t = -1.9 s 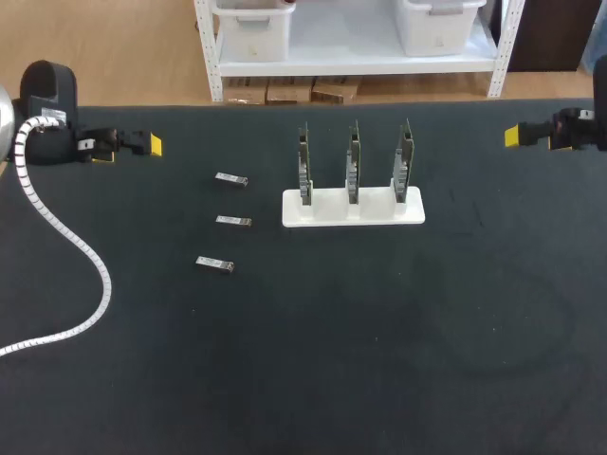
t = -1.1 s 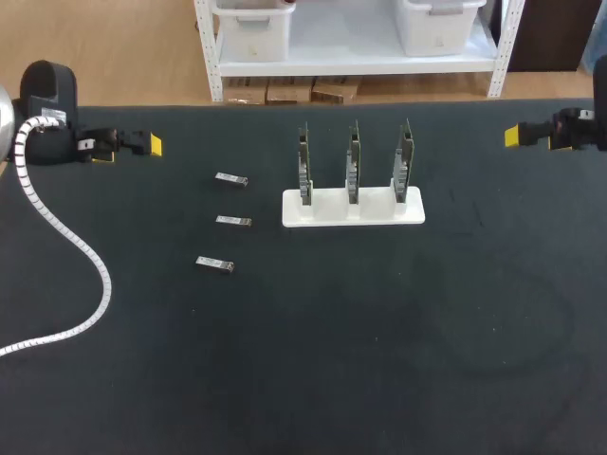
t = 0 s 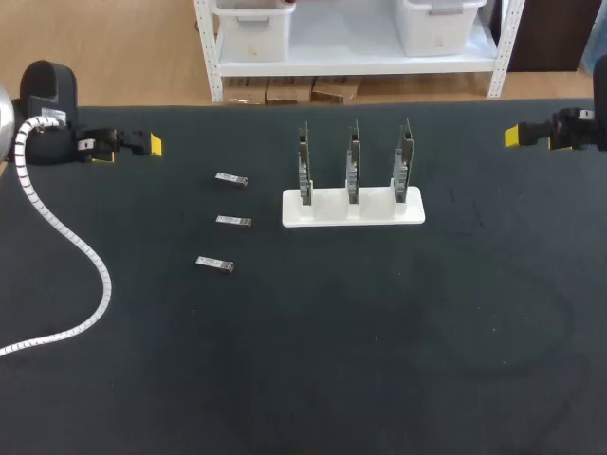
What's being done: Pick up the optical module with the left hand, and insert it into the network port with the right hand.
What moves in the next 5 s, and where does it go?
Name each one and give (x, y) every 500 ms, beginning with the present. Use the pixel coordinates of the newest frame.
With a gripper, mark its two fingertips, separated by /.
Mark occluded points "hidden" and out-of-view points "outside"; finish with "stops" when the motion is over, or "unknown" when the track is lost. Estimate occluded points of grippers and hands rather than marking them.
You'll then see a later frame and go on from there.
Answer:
robot's left gripper: (112, 156)/(156, 150) (114, 156)/(158, 153) (119, 165)/(159, 189) (114, 179)/(145, 221) (134, 195)/(158, 245) (143, 200)/(167, 248) (143, 199)/(167, 247) (187, 191)/(196, 249) (222, 207)/(206, 265) (215, 223)/(204, 275) (219, 233)/(204, 282)

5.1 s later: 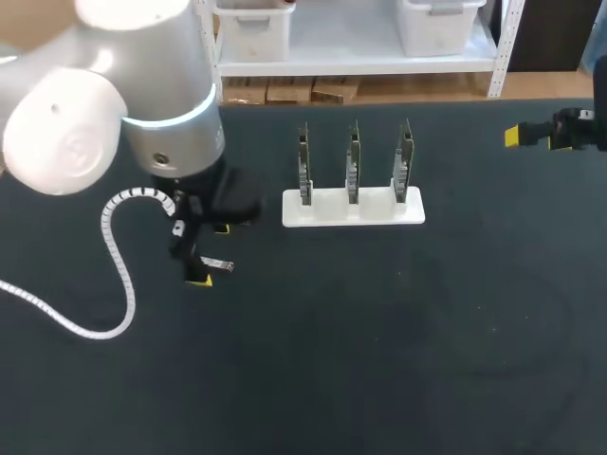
robot's left gripper: (222, 232)/(206, 281) (217, 236)/(201, 283) (215, 241)/(198, 286) stops

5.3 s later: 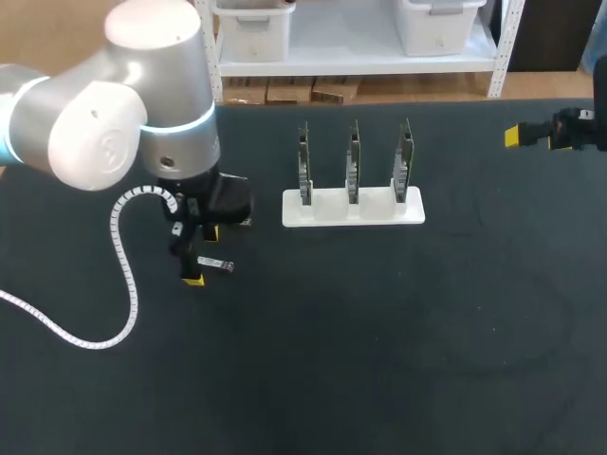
silver optical module: (215, 264) (215, 264) (218, 261) (232, 238) (252, 203) (271, 157) (279, 136) (285, 121) (291, 100) (298, 84) (305, 93)
robot's left gripper: (212, 241)/(198, 281) (211, 243)/(200, 278) (206, 259)/(204, 265) (218, 242)/(216, 248) (238, 210)/(237, 216) (258, 159)/(258, 165) (272, 141)/(272, 149) (271, 141)/(271, 149) (278, 112)/(278, 119) (295, 97)/(296, 103) (300, 106)/(301, 112)

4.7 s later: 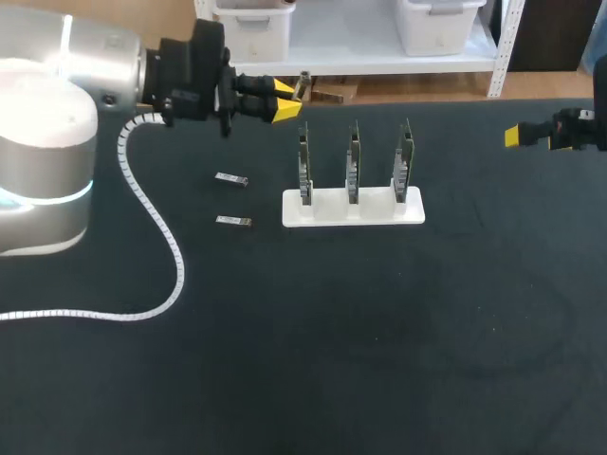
silver optical module: (301, 88) (307, 97) (306, 100) (305, 99) (303, 97) (302, 96) (300, 94) (305, 99) stops
robot's left gripper: (296, 99)/(297, 106) (304, 109)/(305, 115) (305, 113)/(306, 119) (301, 114)/(301, 120) (302, 110)/(302, 116) (302, 105)/(302, 111) (299, 108)/(299, 114) (304, 111)/(305, 117) stops
robot's right gripper: (509, 141)/(550, 144) (509, 141)/(550, 144) (509, 141)/(550, 144) (509, 141)/(550, 144) (509, 141)/(550, 144) (509, 141)/(550, 144) (509, 141)/(550, 144) (509, 141)/(550, 144) (509, 141)/(550, 144) (478, 130)/(512, 112) (436, 94)/(458, 64)

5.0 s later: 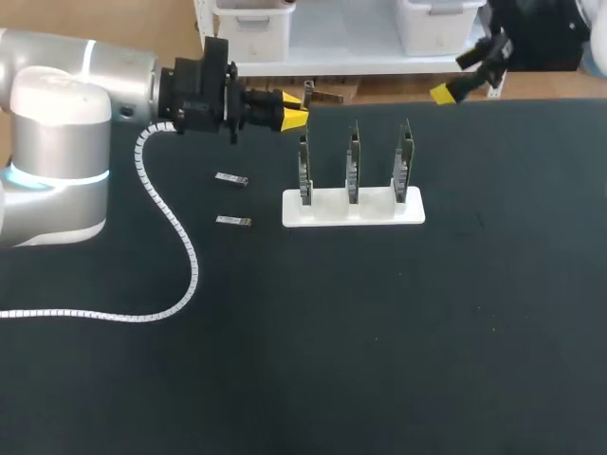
robot's right gripper: (436, 94)/(458, 64) (394, 76)/(409, 45) (396, 76)/(409, 45) (388, 72)/(397, 34) (356, 74)/(350, 32) (325, 86)/(316, 45) (311, 93)/(302, 60) (327, 80)/(316, 50) (334, 110)/(318, 78) (333, 116)/(319, 78) (315, 113)/(307, 69)

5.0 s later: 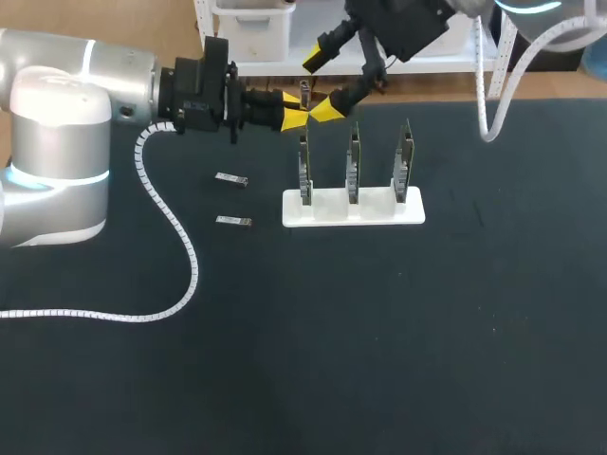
robot's right gripper: (315, 113)/(307, 69) (314, 114)/(308, 70) (315, 114)/(308, 70) (315, 114)/(308, 70) (313, 115)/(306, 70) (311, 116)/(305, 72) (310, 110)/(306, 76) (310, 106)/(306, 77) (307, 119)/(300, 76) (305, 108)/(301, 80) (303, 94)/(302, 88)

